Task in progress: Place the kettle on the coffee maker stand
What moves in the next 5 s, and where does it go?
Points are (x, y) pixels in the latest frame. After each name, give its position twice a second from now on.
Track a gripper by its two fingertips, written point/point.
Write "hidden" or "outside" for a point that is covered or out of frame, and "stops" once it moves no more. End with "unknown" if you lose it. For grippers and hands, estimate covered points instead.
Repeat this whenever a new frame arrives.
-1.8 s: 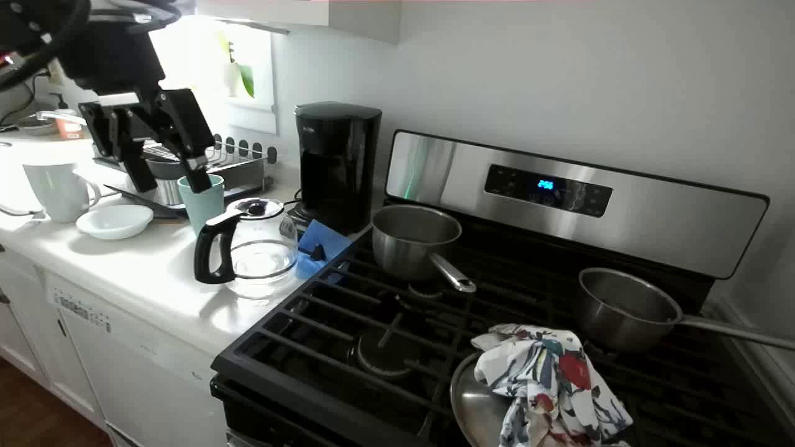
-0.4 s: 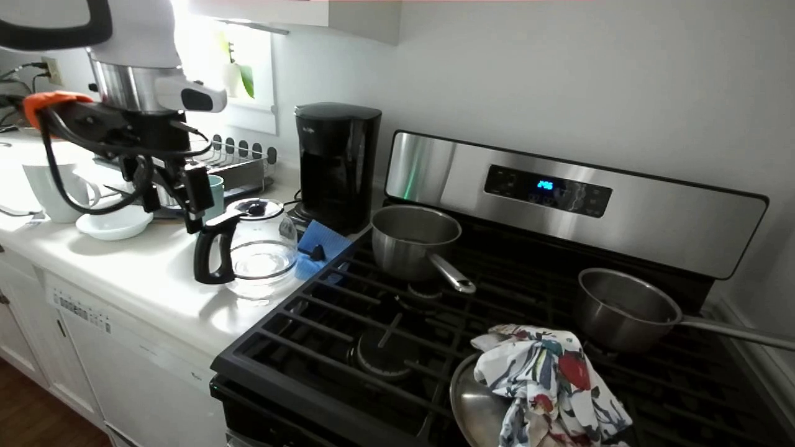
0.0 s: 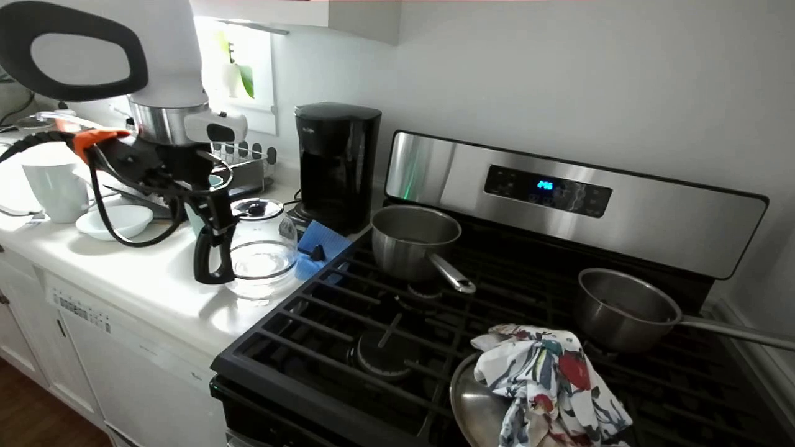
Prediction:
glass coffee carafe with black handle: (250, 246) (250, 246) (250, 246) (250, 247) (252, 249) (254, 250) (257, 250) (262, 246) stops
gripper: (218, 244)/(183, 224) (222, 254)/(192, 234) (217, 263)/(201, 252) (223, 267)/(200, 252) (217, 265)/(209, 260) (215, 264)/(212, 262) (226, 257)/(226, 257) (232, 252)/(232, 252) (238, 247)/(238, 247) (239, 247)/(239, 247) (235, 258)/(233, 256)

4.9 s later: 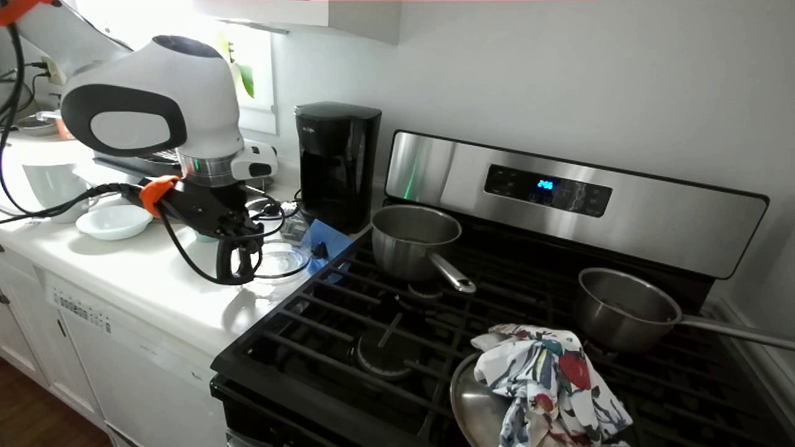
glass coffee carafe with black handle: (266, 247) (267, 246) (268, 245) (266, 243) (264, 242) (265, 242) (269, 239) (273, 234) (279, 222) (284, 212) (291, 197)
gripper: (235, 256)/(235, 256) (247, 258)/(228, 251) (265, 237)/(227, 227) (257, 234)/(232, 229) (254, 243)/(228, 237) (255, 240)/(232, 235) (254, 238)/(239, 235) (261, 229)/(247, 227) (266, 220)/(252, 218) (271, 210)/(257, 207) (278, 192)/(264, 191)

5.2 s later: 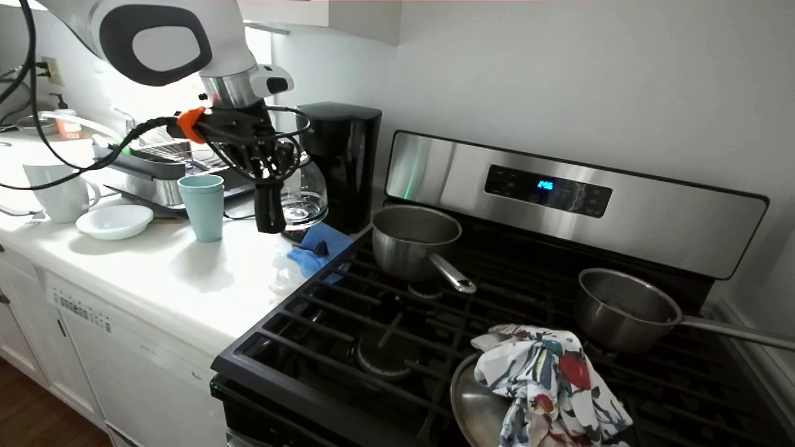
glass coffee carafe with black handle: (293, 192) (298, 192) (303, 192) (310, 191) (313, 190) (313, 190) (313, 190) (314, 187) stops
gripper: (280, 189)/(266, 188) (286, 191)/(272, 190) (292, 192)/(279, 190) (301, 190)/(288, 188) (304, 188)/(292, 186) (304, 189)/(291, 187) (303, 188)/(291, 186) (305, 186)/(293, 183) (308, 183)/(296, 180) stops

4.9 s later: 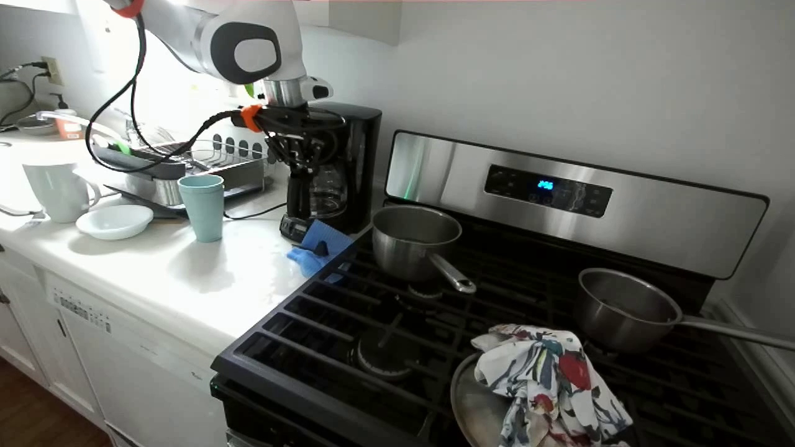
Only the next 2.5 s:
gripper: (310, 182)/(298, 180) (320, 201)/(293, 196) (324, 202)/(291, 196) (327, 199)/(294, 192) (324, 198)/(290, 188) (320, 188)/(283, 178)

